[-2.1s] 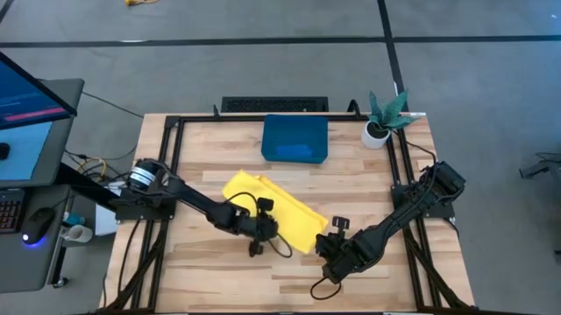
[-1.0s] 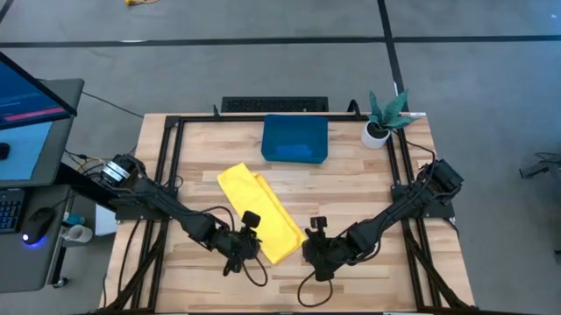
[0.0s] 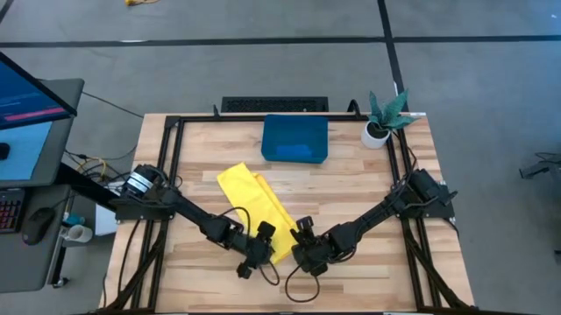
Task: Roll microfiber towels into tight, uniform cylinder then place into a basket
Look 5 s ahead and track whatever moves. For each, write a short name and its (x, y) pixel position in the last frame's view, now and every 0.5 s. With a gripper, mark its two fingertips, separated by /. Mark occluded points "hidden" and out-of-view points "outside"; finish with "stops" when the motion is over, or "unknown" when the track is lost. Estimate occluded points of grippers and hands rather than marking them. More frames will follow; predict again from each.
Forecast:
yellow microfiber towel: (261, 214) (261, 213) (261, 212) (266, 213) (266, 214) (268, 230) (265, 254) (268, 255) (270, 261) (269, 250) (264, 208)
robot's left gripper: (274, 253)/(269, 262) (273, 249)/(269, 256) (271, 251)/(270, 255) (269, 251)/(269, 251) (267, 241)/(267, 241) (262, 234)/(262, 234) (256, 245)/(256, 245) (254, 250)/(254, 250) (259, 258)/(259, 259) (261, 221)/(261, 221) (262, 194)/(262, 194)
robot's right gripper: (300, 249)/(297, 238) (301, 246)/(300, 241) (301, 243)/(300, 242) (300, 249)/(300, 249) (297, 236)/(297, 236) (294, 221)/(294, 221) (296, 235)/(296, 235) (296, 243)/(296, 243) (295, 258)/(295, 258) (296, 223)/(296, 223) (291, 188)/(291, 188)

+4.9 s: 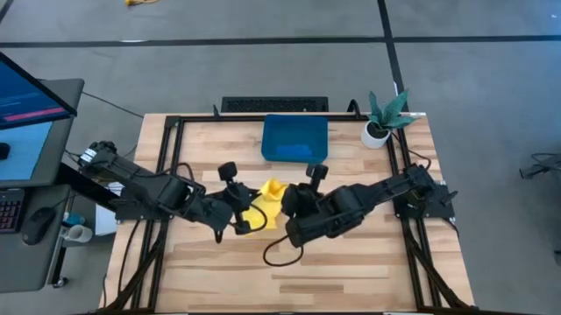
yellow microfiber towel: (265, 205) (261, 226) (266, 258) (282, 272) (277, 282) (271, 260) (267, 240) (264, 237) (260, 230) (258, 223) (257, 219)
robot's left gripper: (262, 192)/(262, 192) (258, 211)/(258, 211) (264, 255)/(264, 255) (267, 271)/(267, 271) (260, 286)/(260, 287) (262, 229)/(262, 230) (254, 198)/(254, 198) (248, 193)/(248, 193) (240, 182)/(240, 183) (242, 176)/(242, 176) (242, 174)/(243, 180)
robot's right gripper: (291, 187)/(291, 187) (294, 211)/(294, 211) (297, 262)/(297, 262) (296, 261)/(296, 261) (301, 283)/(301, 283) (292, 218)/(292, 218) (290, 203)/(290, 203) (285, 204)/(285, 204) (273, 196)/(273, 196) (272, 181)/(272, 181) (271, 179)/(272, 176)

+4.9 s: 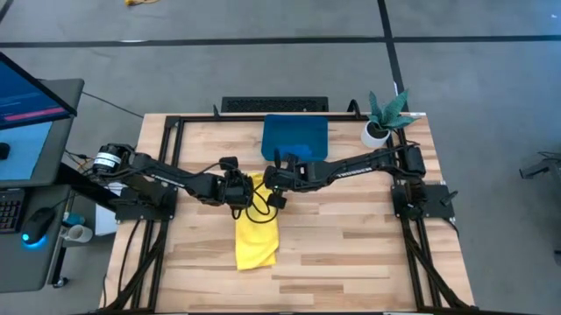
robot's left gripper: (243, 174)/(244, 178) (236, 175)/(237, 181) (236, 195)/(237, 202) (244, 228)/(243, 236) stops
robot's right gripper: (272, 179)/(272, 177) (271, 180)/(274, 171) (295, 190)/(298, 178) (291, 234)/(290, 221) (282, 245)/(283, 234) (278, 247)/(280, 238) (278, 249)/(280, 239) (279, 249)/(282, 240) (276, 250)/(278, 242) (274, 251)/(275, 242) (269, 256)/(270, 247)

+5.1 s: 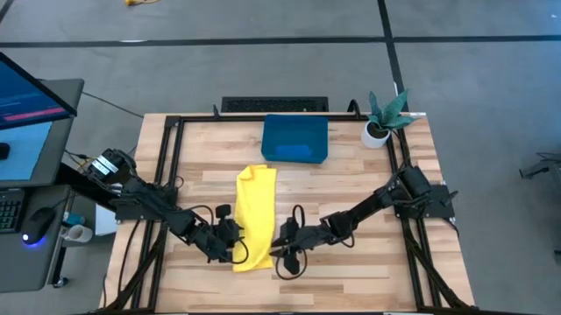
robot's left gripper: (244, 230)/(244, 237) (244, 230)/(244, 236) (244, 229)/(244, 236) (245, 227)/(245, 234) (255, 227)/(257, 234) (259, 231)/(260, 238) (260, 222)/(261, 228) (259, 218)/(261, 224) (259, 218)/(261, 224) (245, 201)/(247, 207) (250, 177)/(253, 183)
robot's right gripper: (269, 255)/(270, 246) (270, 252)/(272, 244) (266, 261)/(266, 252) (259, 267)/(258, 259) (262, 264)/(261, 256) (262, 267)/(261, 259) (262, 264)/(262, 256) (260, 271)/(259, 263) (262, 276)/(261, 268) (272, 264)/(271, 255) (284, 213)/(285, 202)

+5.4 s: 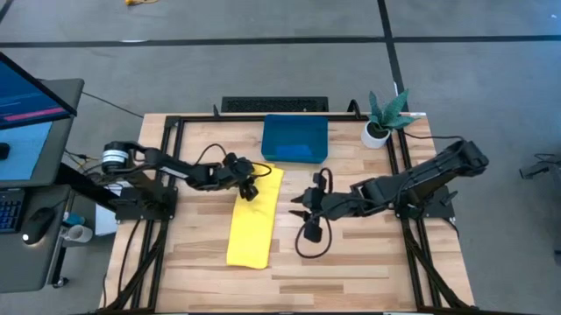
robot's left gripper: (254, 172)/(257, 177) (244, 162)/(248, 167) (237, 162)/(241, 166) (244, 167)/(248, 171) (238, 164)/(243, 168) (245, 183)/(248, 188) (246, 221)/(247, 228) (232, 250)/(230, 257) (229, 252)/(227, 257) (232, 252)/(231, 260) (241, 246)/(240, 257)
robot's right gripper: (289, 211)/(291, 200) (288, 210)/(290, 199) (288, 210)/(290, 199) (288, 210)/(290, 199) (289, 210)/(291, 199) (289, 210)/(292, 200) (295, 227)/(296, 216) (286, 248)/(284, 236) (268, 255)/(265, 245) (263, 269)/(258, 258) (265, 265)/(260, 254)

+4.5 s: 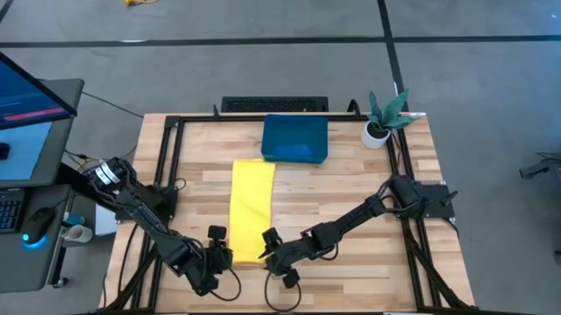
yellow microfiber towel: (252, 211) (252, 208) (254, 212) (256, 214) (256, 214) (256, 214) (258, 214) (266, 223) (269, 225) (272, 222) (273, 216)
robot's left gripper: (232, 252)/(231, 260) (241, 246)/(240, 257) (250, 254)/(249, 265) (246, 259)/(243, 270) (250, 263)/(246, 274) (247, 260)/(246, 267) (247, 261)/(247, 261) (247, 268)/(247, 268) (242, 274)/(242, 274) (247, 229)/(247, 229) (252, 206)/(252, 206)
robot's right gripper: (263, 269)/(258, 258) (265, 265)/(260, 254) (276, 259)/(271, 248) (275, 253)/(274, 250) (275, 253)/(274, 250) (275, 254)/(274, 251) (278, 257)/(278, 256) (281, 272)/(280, 271) (280, 279)/(279, 278) (284, 239)/(284, 239) (287, 216)/(287, 216)

